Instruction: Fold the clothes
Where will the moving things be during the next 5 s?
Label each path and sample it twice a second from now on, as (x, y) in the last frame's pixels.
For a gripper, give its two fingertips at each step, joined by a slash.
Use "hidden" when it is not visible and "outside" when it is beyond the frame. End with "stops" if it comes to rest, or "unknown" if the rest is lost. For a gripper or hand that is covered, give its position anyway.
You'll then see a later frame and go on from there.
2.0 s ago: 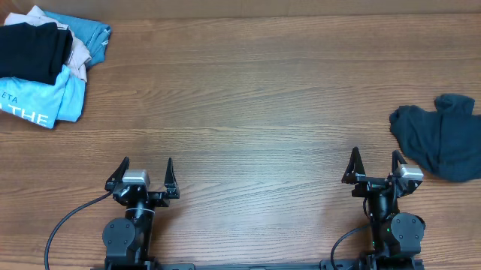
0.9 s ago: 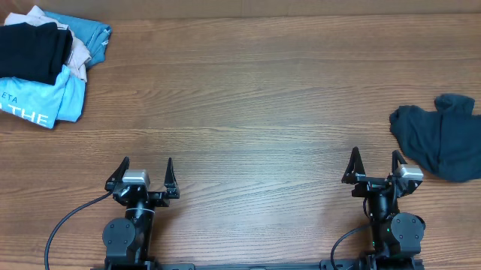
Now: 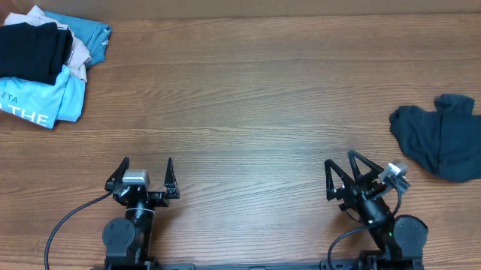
dark T-shirt with white lettering: (443, 139) (443, 139) (443, 139) (443, 139) (440, 139) (440, 139) (392, 90) (239, 129) (193, 148) stops
robot's left gripper: (128, 160)/(169, 159) (128, 159)/(169, 159) (128, 160)/(169, 159) (128, 160)/(169, 159) (128, 160)/(169, 159) (128, 160)/(169, 159) (128, 160)/(169, 159) (128, 159)/(169, 159) (128, 160)/(169, 159) (128, 160)/(169, 159) (157, 157)/(187, 162)
robot's right gripper: (326, 161)/(350, 153) (362, 113)/(402, 110) (471, 101)/outside (462, 104)/outside (434, 115)/(455, 124) (444, 127)/(446, 128) (442, 75)/(442, 75) (231, 86)/(235, 85) (247, 104)/(281, 101) (249, 128)/(280, 133) (252, 126)/(284, 132)

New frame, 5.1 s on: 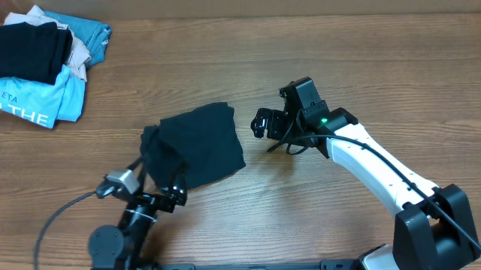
dark T-shirt with white lettering: (193, 148) (193, 148) (193, 148) (193, 148) (198, 144) (236, 102) (243, 107) (257, 116) (271, 124) (282, 130) (282, 130)
robot's left gripper: (145, 155)/(178, 158) (135, 140)/(168, 127) (95, 165)/(121, 138) (90, 172)/(113, 143) (91, 174)/(115, 145) (164, 143)/(192, 129) (147, 148)/(176, 128) (139, 152)/(169, 133) stops
robot's right gripper: (253, 127)/(284, 133) (253, 134)/(284, 139) (201, 160)/(233, 150) (203, 167)/(230, 165) (228, 160)/(229, 160) (261, 115)/(263, 115) (243, 97)/(273, 100) (216, 130)/(244, 136) (280, 156)/(280, 156) (250, 131)/(285, 125) (253, 146)/(283, 132)

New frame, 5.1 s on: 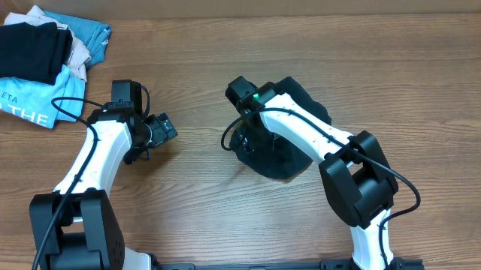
dark T-shirt with white lettering: (282, 130) (280, 134) (313, 137) (336, 137) (336, 138) (335, 138) (335, 138) (335, 137) (342, 138) (369, 142) (375, 151)
robot's left gripper: (139, 153)/(169, 134) (139, 152)/(169, 133) (139, 153)/(169, 134) (139, 151)/(169, 132) (139, 154)/(169, 135) (138, 154)/(169, 135) (138, 151)/(169, 134) (138, 153)/(169, 135) (138, 152)/(169, 135) (138, 153)/(169, 135) (234, 136)/(263, 139)
robot's right gripper: (255, 145)/(281, 133) (274, 130)/(274, 130) (378, 108)/(378, 108) (338, 104)/(376, 119) (317, 141)/(339, 149) (337, 122)/(337, 122) (340, 118)/(371, 132) (316, 135)/(344, 145) (336, 134)/(336, 134) outside (438, 100)/(455, 137)

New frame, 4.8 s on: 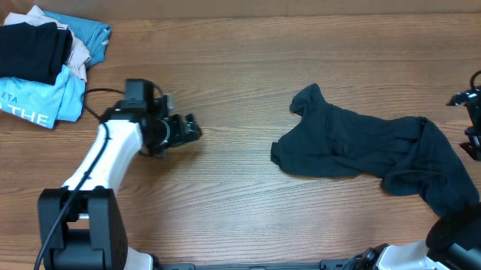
dark T-shirt with white lettering: (375, 151) (375, 151) (375, 151) (376, 151) (351, 147) (271, 141) (227, 140) (225, 140) (223, 141) (221, 141) (215, 142)
robot's left gripper: (173, 144)/(202, 133) (265, 134)/(297, 136) (267, 149)/(298, 149) (273, 151)/(298, 149) (272, 144)/(273, 144) (163, 138)/(163, 138) (119, 152)/(119, 152) (114, 145)/(133, 117) (151, 136)/(180, 118) (178, 143)/(201, 128) (186, 114)/(186, 114)
robot's right gripper: (447, 105)/(463, 143) (438, 100)/(455, 137) (438, 100)/(455, 137) (438, 100)/(455, 137) (434, 104)/(452, 141) (380, 91)/(406, 120) (315, 89)/(347, 107) (315, 91)/(347, 107) (282, 103)/(317, 111) (280, 106)/(314, 115) (280, 111)/(314, 120)

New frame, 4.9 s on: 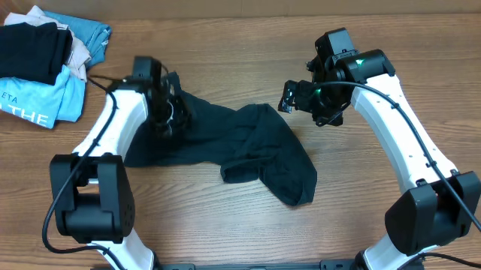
dark T-shirt with white lettering: (219, 141) (199, 146) (193, 154) (193, 156) (193, 156) (193, 156) (193, 153) (236, 129) (238, 133) stops
robot's left gripper: (189, 126)/(189, 126) (150, 88)/(151, 88) (104, 96)/(134, 82) (90, 138)/(133, 117) (112, 159)/(149, 139) (112, 156)/(148, 136) (112, 157)/(148, 137) (132, 156)/(170, 141) (149, 175)/(185, 162) (145, 181)/(179, 166) (156, 183)/(187, 168)
robot's right gripper: (280, 110)/(314, 119) (275, 111)/(308, 121) (233, 147)/(266, 150) (216, 182)/(256, 179) (192, 210)/(228, 207) (197, 204)/(221, 203) (218, 157)/(218, 157) (312, 49)/(312, 49) (363, 48)/(411, 71) (315, 105)/(356, 121) (298, 143)/(332, 159)

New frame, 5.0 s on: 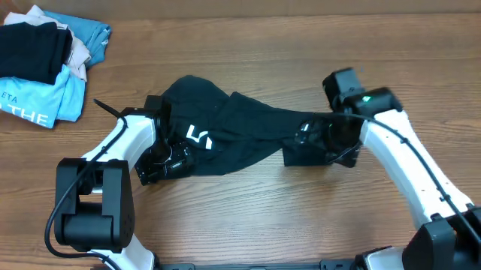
dark T-shirt with white lettering: (238, 133) (238, 133) (238, 133) (238, 133) (238, 133) (238, 133) (236, 135) (261, 140) stops
robot's left gripper: (156, 183)/(187, 168) (157, 182)/(188, 167) (157, 182)/(188, 167) (157, 182)/(188, 167) (157, 182)/(188, 167) (156, 185)/(188, 171) (151, 172)/(185, 157) (154, 172)/(189, 159) (199, 179)/(231, 164) (216, 181)/(240, 156) (213, 176)/(239, 151)
robot's right gripper: (298, 143)/(332, 159) (291, 155)/(312, 170) (289, 156)/(306, 172) (283, 161)/(296, 172) (289, 160)/(298, 169) (301, 167)/(301, 167) (334, 146)/(334, 147) (408, 132)/(408, 132) (391, 131)/(391, 131) stops

